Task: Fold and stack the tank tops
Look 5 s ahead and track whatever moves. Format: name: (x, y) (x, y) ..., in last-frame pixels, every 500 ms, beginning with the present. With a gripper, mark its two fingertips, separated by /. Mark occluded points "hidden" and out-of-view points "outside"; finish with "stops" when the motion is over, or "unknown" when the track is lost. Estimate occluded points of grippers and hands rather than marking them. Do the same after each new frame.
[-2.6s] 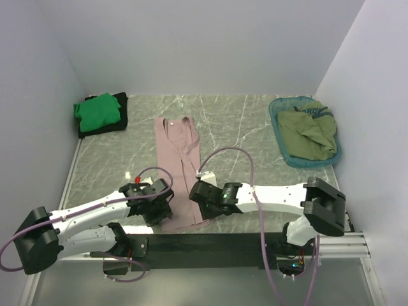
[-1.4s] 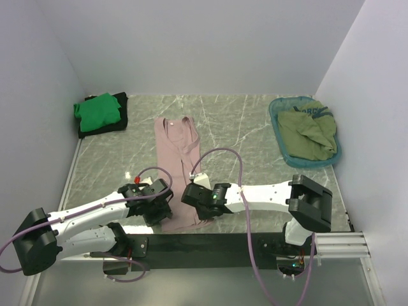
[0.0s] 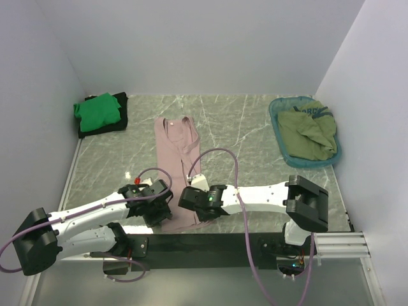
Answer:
robot's left gripper: (159, 224)/(170, 218) (159, 225)/(169, 219) (158, 225)/(168, 219) (159, 223)/(168, 218) (157, 222)/(168, 216) (157, 214)/(173, 206) (154, 230)/(170, 221) (158, 232)/(172, 225) (162, 232)/(171, 227) (167, 229)/(167, 229) (169, 229)/(169, 229)
robot's right gripper: (205, 214)/(205, 214) (206, 214)/(206, 214) (195, 217)/(195, 217) (188, 220)/(188, 220) (189, 228)/(194, 225) (198, 207)/(207, 204) (208, 219)/(217, 218) (205, 220)/(213, 219) (201, 221)/(209, 220) (207, 222)/(207, 222) (208, 220)/(208, 220)

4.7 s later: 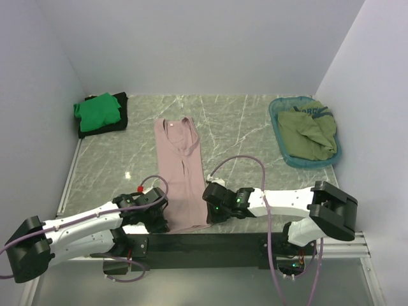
pink tank top: (182, 174) (182, 169) (180, 158) (180, 155) stops
robot's left gripper: (168, 230)/(168, 230) (170, 208)/(170, 208) (164, 167)/(164, 167) (163, 154)/(163, 154) (153, 152)/(163, 142) (161, 169)/(172, 161) (161, 183)/(171, 175) (160, 182)/(172, 172) (157, 190)/(170, 180) (164, 189)/(174, 179) (167, 188)/(170, 184)
robot's right gripper: (208, 221)/(208, 221) (205, 206)/(205, 206) (199, 165)/(199, 165) (194, 148)/(194, 148) (197, 141)/(203, 141) (196, 145)/(202, 145) (182, 149)/(187, 150) (193, 147)/(198, 149) (208, 170)/(214, 171) (199, 178)/(205, 180) (200, 176)/(204, 177)

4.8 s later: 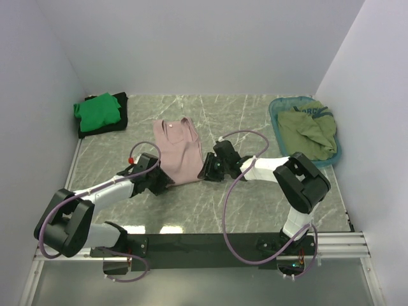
pink tank top: (180, 153) (181, 156) (194, 178) (196, 182) (196, 169) (195, 160) (193, 145) (193, 145) (193, 145) (199, 151) (201, 153)
robot's left gripper: (167, 189)/(173, 182) (168, 185)/(168, 185) (175, 213)/(175, 213) (176, 211)/(176, 211) (175, 175)/(175, 175) (180, 144)/(180, 144) (177, 132)/(186, 125) (169, 107)/(180, 99) (182, 150)/(187, 144) (188, 156)/(194, 150) (178, 147)/(190, 137)
robot's right gripper: (199, 176)/(204, 178) (204, 177)/(204, 177) (211, 210)/(211, 210) (217, 209)/(217, 209) (217, 174)/(217, 174) (214, 147)/(214, 147) (212, 134)/(219, 135) (218, 115)/(226, 117) (198, 134)/(203, 137) (209, 131)/(214, 134) (224, 121)/(230, 123)

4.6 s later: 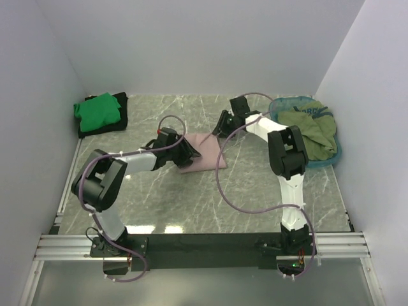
pink tank top: (201, 153) (201, 153) (202, 153) (203, 153) (205, 152) (200, 145) (175, 128) (140, 112) (118, 103) (108, 99) (102, 101)
robot's left gripper: (192, 161)/(199, 154) (173, 148)/(187, 138) (172, 162)/(187, 152) (179, 157)/(191, 148) (189, 156)/(202, 147) (194, 148)/(194, 148) (159, 126)/(159, 126) (126, 96)/(127, 96) (107, 90)/(107, 90) (93, 92)/(93, 92) (85, 101)/(92, 96)
robot's right gripper: (213, 133)/(218, 136) (219, 122)/(225, 124) (215, 153)/(221, 154) (217, 153)/(223, 154) (218, 152)/(224, 153) (217, 152)/(223, 153) (219, 125)/(226, 127) (221, 146)/(228, 147) (218, 148)/(225, 149) (215, 147)/(222, 148) (213, 148)/(220, 149)

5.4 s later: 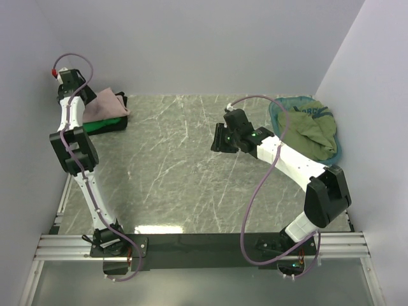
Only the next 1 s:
robot's left gripper: (82, 104)/(92, 97) (71, 82)/(82, 73) (156, 143)/(169, 139)
robot's right gripper: (212, 148)/(219, 149) (214, 144)/(222, 145) (235, 143)/(248, 145)

